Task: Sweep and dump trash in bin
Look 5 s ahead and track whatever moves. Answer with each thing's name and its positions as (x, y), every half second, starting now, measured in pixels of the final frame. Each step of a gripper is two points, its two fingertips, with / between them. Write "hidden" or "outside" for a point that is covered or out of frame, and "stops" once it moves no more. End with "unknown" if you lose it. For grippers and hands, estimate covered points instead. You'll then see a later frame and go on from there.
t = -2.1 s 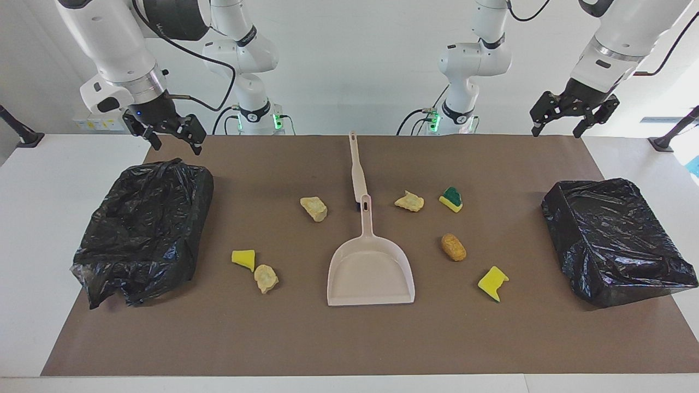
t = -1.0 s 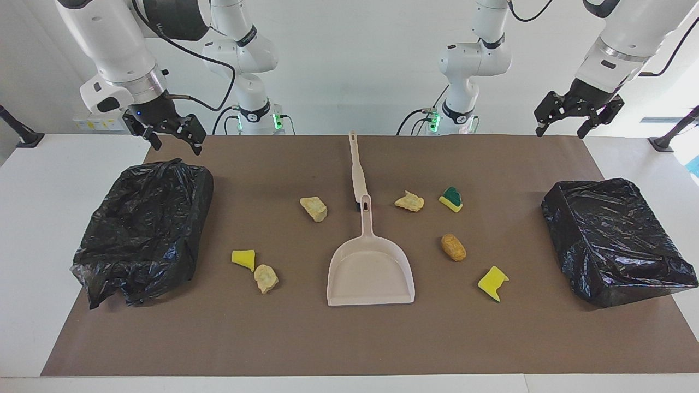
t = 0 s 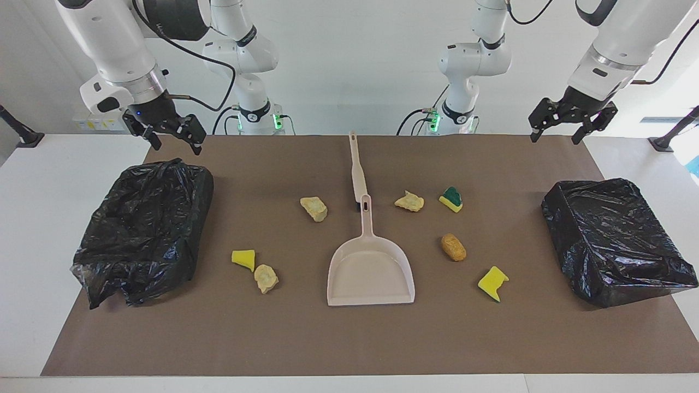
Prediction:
beige dustpan: (370, 264) (370, 264) (370, 264) (370, 264) (370, 264) (370, 264) (369, 264) (358, 269) (350, 272) (333, 257) (338, 247)
beige hand brush: (357, 174) (357, 174) (357, 174) hidden hidden hidden hidden hidden (405, 178) (466, 209) (503, 239)
robot's left gripper: (496, 154)/(533, 155) (436, 161)/(469, 163) (391, 158)/(421, 161) (354, 154)/(381, 157) (339, 152)/(365, 155) (343, 155)/(360, 156) (349, 157)/(356, 157) (357, 153)/(364, 153) (391, 157)/(398, 155) (451, 184)/(459, 183) (496, 210)/(505, 210)
robot's right gripper: (159, 150)/(196, 154) (206, 191)/(242, 197) (243, 222)/(278, 229) (292, 232)/(326, 240) (342, 237)/(374, 244) (356, 229)/(386, 232) (359, 226)/(374, 227) (352, 230)/(362, 230) (315, 233)/(325, 227) (288, 240)/(293, 231) (299, 247)/(300, 237)

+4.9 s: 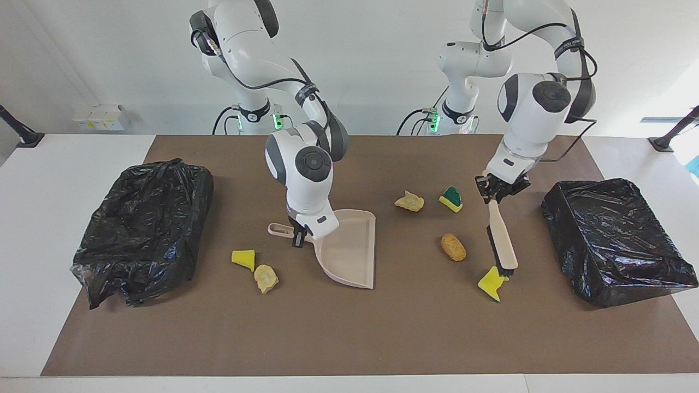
beige dustpan: (339, 247) (337, 248) (336, 248) (346, 240) (347, 238) (346, 237) (346, 236) (346, 234) (343, 232) (343, 226) (343, 226)
beige hand brush: (500, 234) (513, 256) (513, 258) (458, 242) (406, 223) (405, 209) (414, 202) (443, 185) (451, 175) (442, 179) (420, 188)
notched yellow sponge piece: (493, 283) (493, 283) (494, 284) (443, 266) (389, 245) (368, 233) (360, 226) (356, 225) (354, 223) stops
brown potato: (453, 247) (453, 247) (453, 247) (433, 233) (398, 216) (389, 211) (389, 210) (391, 226) stops
green and yellow sponge piece: (451, 199) (451, 199) (451, 199) (451, 199) (451, 199) (451, 199) (451, 199) (451, 199) (450, 200) (441, 208) (417, 217)
robot's left gripper: (488, 203)/(497, 203) (507, 227)/(516, 229) (481, 224)/(489, 226) (431, 205)/(439, 207) (386, 188)/(393, 191) (383, 184)/(390, 185) (414, 177)/(421, 173) (430, 163)/(435, 158) (431, 159)/(436, 155) (416, 167)/(422, 165) (388, 173)/(394, 172)
robot's right gripper: (298, 243)/(300, 233) (296, 251)/(297, 242) (304, 240)/(306, 231) (311, 233)/(314, 223) (308, 233)/(311, 224) (308, 233)/(310, 224) (304, 246)/(304, 236) (302, 240)/(302, 231) (307, 223)/(308, 214) stops

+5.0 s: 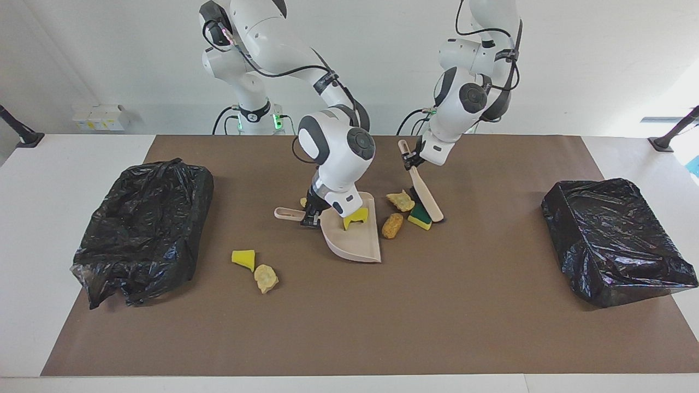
beige dustpan: (343, 226) (341, 227) (340, 228) (340, 228) (338, 229) (334, 232) (328, 235) (311, 238) (240, 216) (148, 188) (108, 197)
beige hand brush: (423, 187) (396, 204) (377, 209) (389, 208) (398, 191) (386, 186) (387, 195) (408, 203) (413, 191) (386, 172) (374, 164)
notched yellow sponge piece: (355, 217) (352, 217) (350, 215) (349, 214) (349, 214) (347, 216) (342, 218) (326, 220) (260, 195) (171, 169) (133, 179)
brown potato: (392, 226) (365, 230) (341, 220) (334, 216) (332, 216) (330, 218) (325, 218) (309, 218) (241, 192) (150, 165) (112, 175)
green and yellow sponge piece: (421, 216) (381, 224) (357, 242) (352, 247) (350, 247) (343, 251) (334, 256) (310, 259) (234, 234) (140, 205) (108, 214)
jagged tan food chunk: (401, 201) (376, 202) (368, 202) (367, 204) (366, 206) (365, 215) (361, 227) (346, 235) (278, 210) (188, 184) (152, 194)
robot's left gripper: (390, 173)/(396, 171) (372, 187)/(378, 185) (356, 187)/(362, 186) (376, 182)/(382, 180) (378, 163)/(384, 161) (355, 173)/(362, 172) (369, 181)/(376, 181) (392, 179)/(400, 178) (409, 172)/(416, 171) (371, 149)/(378, 148) (363, 144)/(369, 143)
robot's right gripper: (303, 225)/(304, 215) (302, 225)/(303, 215) (301, 225)/(302, 216) (301, 225)/(302, 216) (300, 225)/(301, 216) (288, 226)/(291, 216) (288, 225)/(291, 215) (268, 225)/(273, 216) (201, 201)/(209, 191) (89, 166)/(97, 156) (52, 180)/(60, 170)

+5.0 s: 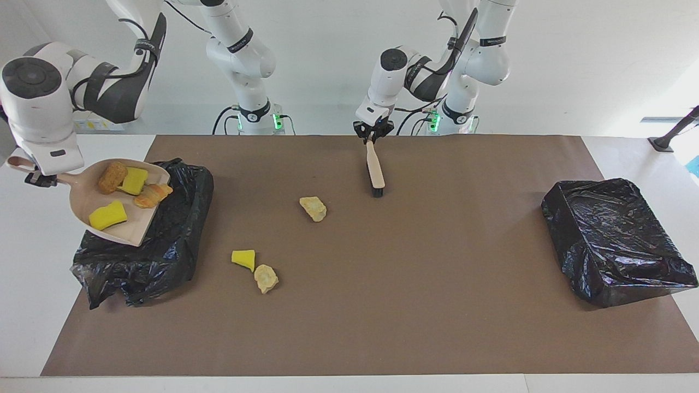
beige dustpan: (107, 199) (105, 206) (103, 209) (102, 209) (96, 201) (102, 199) (102, 199) (109, 189) (130, 164) (224, 199) (314, 244)
notched yellow sponge piece: (132, 180) (151, 191) (168, 206) (173, 203) (170, 204) stops
brown potato: (111, 177) (130, 184) (146, 192) (160, 215) (149, 219) (146, 220) stops
green and yellow sponge piece: (108, 215) (112, 223) (116, 227) (126, 227) (126, 219) (140, 220) (152, 228) (153, 241) (149, 246) stops
jagged tan food chunk: (152, 195) (176, 222) stops
robot's left gripper: (363, 144)/(369, 143) (377, 156)/(402, 154) (433, 201)/(460, 196) (492, 205)/(523, 204) (515, 195)/(548, 195) (522, 168)/(557, 168) (524, 151)/(560, 152) (524, 135)/(562, 138) (527, 137)/(565, 139) (528, 140)/(565, 143) (532, 140)/(569, 142)
robot's right gripper: (52, 182)/(59, 172) (51, 195)/(56, 184) (46, 198)/(51, 187) (46, 198)/(50, 187) (39, 183)/(43, 172) (55, 182)/(58, 170) (52, 186)/(54, 173) (53, 177)/(55, 164) (73, 137)/(79, 126) (175, 174)/(184, 166) (270, 216)/(279, 209)

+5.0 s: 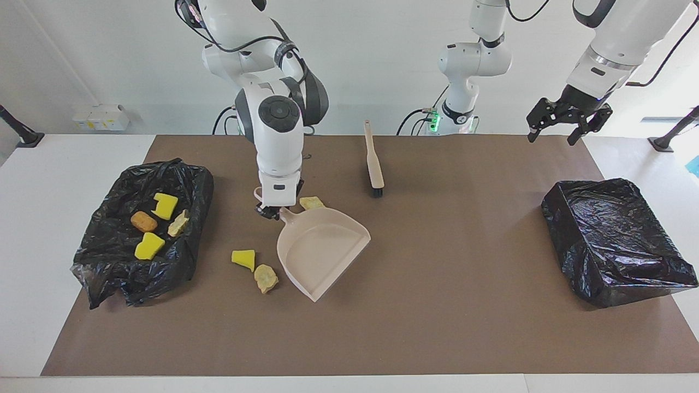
beige dustpan: (319, 247) (350, 255) (378, 261) (388, 258) stops
robot's left gripper: (532, 140)/(569, 142) (537, 151)/(574, 153) (536, 153)/(572, 155) (535, 154)/(571, 156) (534, 155)/(570, 157) (526, 167)/(562, 170) (484, 201)/(520, 205) (425, 224)/(458, 228) (375, 221)/(406, 223) (366, 221)/(390, 219) (370, 221)/(388, 220)
robot's right gripper: (274, 217)/(282, 210) (327, 217)/(337, 213) (362, 221)/(373, 220) (374, 219)/(384, 218) (374, 224)/(387, 222) (354, 204)/(386, 199) (354, 143)/(384, 138) (358, 146)/(385, 141) (363, 146)/(388, 143) (360, 142)/(384, 139) (361, 140)/(379, 137)

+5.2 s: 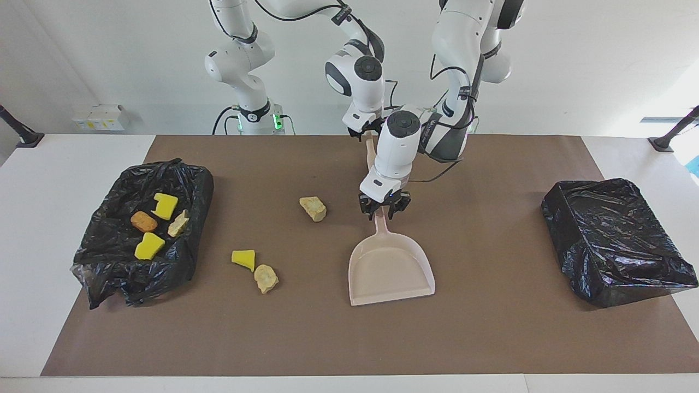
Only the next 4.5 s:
beige dustpan: (390, 262) (389, 262) (396, 267) (419, 270) (429, 252) (413, 237) (399, 226) (385, 217) (381, 215) (372, 213)
beige hand brush: (374, 164) (372, 164) (358, 160) (312, 163) (247, 203) (237, 241) (265, 237) (288, 219) (269, 203) (295, 203)
small yellow sponge wedge: (244, 259) (244, 259) (244, 259) (244, 259) (244, 259) (258, 253) (286, 240) (302, 224) (280, 212) (311, 203)
round tan food chunk: (265, 278) (265, 278) (265, 278) (265, 278) (265, 278) (267, 278) (281, 276) (301, 271) stops
robot's left gripper: (370, 220)/(388, 219) (374, 218)/(384, 217) (388, 223)/(398, 224) (435, 224)/(445, 228) (463, 212)/(471, 219) (450, 203)/(456, 211) (435, 198)/(439, 206) (423, 191)/(427, 198) (418, 189)/(422, 196) (408, 188)/(413, 196)
robot's right gripper: (361, 140)/(379, 138) (365, 144)/(371, 142) (356, 142)/(363, 141) (310, 128)/(318, 128) (241, 172)/(250, 172) (226, 219)/(235, 219) (263, 205)/(271, 203) (277, 188)/(285, 187) (258, 173)/(266, 173) (289, 176)/(296, 175)

